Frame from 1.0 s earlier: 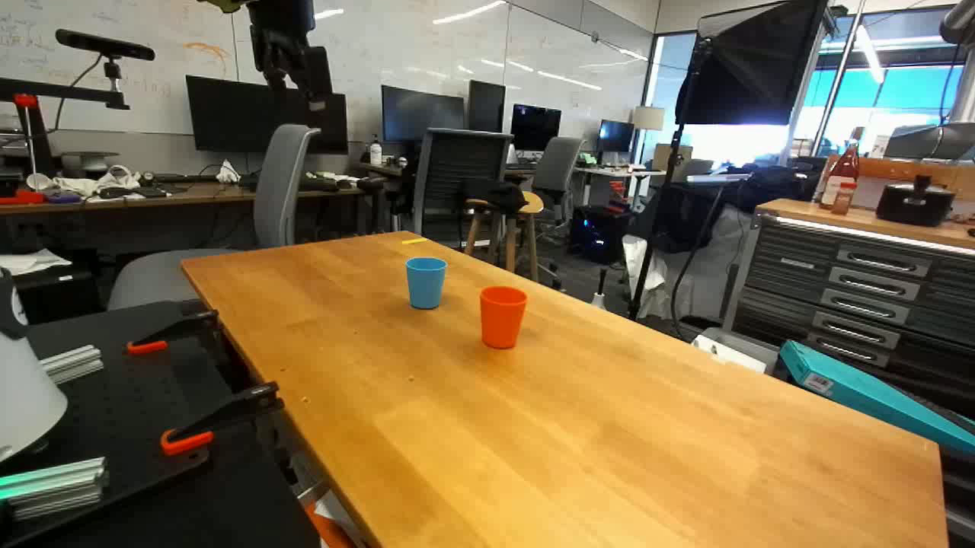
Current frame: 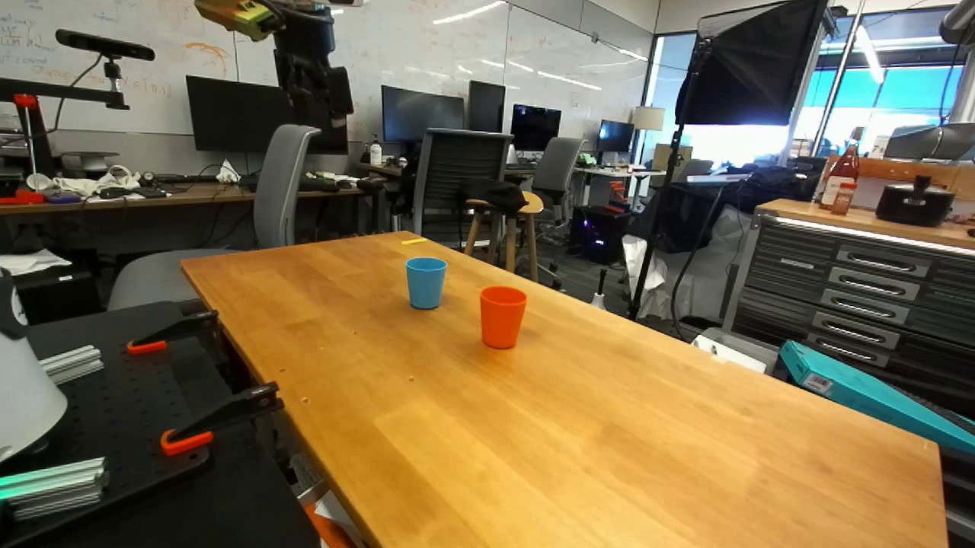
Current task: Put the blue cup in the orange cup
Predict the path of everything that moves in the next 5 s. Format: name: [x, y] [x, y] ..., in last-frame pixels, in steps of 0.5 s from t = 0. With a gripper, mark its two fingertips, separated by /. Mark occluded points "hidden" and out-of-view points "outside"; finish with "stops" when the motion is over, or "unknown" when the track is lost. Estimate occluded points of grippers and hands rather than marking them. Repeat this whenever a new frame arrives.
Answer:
blue plastic cup: [425, 283] [425, 283] [425, 283] [425, 283] [425, 283] [425, 283] [427, 283] [432, 277] [448, 248] [488, 233] [513, 234]
gripper: [338, 142]/[306, 127] [363, 189]/[332, 175] [397, 213]/[369, 202] [422, 233]/[394, 224] [431, 251]/[404, 241] [430, 272]/[406, 262] [429, 278]/[420, 275] [423, 270]/[422, 270] [441, 243]/[439, 243] [478, 226]/[477, 225] [506, 231]/[504, 230]

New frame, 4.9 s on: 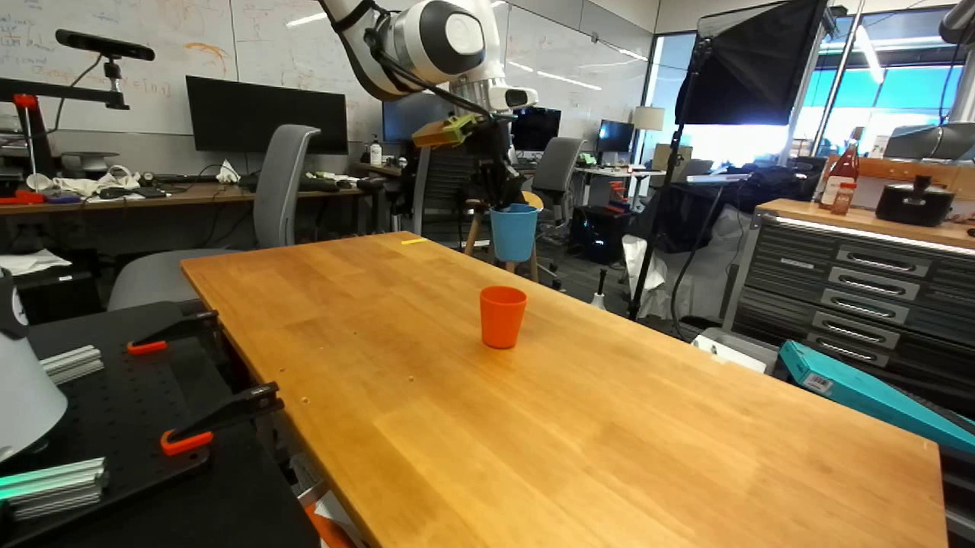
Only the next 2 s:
blue plastic cup: [513, 233] [509, 242] [510, 245] [507, 270] [504, 295]
gripper: [505, 229]/[503, 229] [500, 239]/[498, 238] [502, 242]/[500, 242] [508, 244]/[490, 241] [471, 231]/[447, 221]

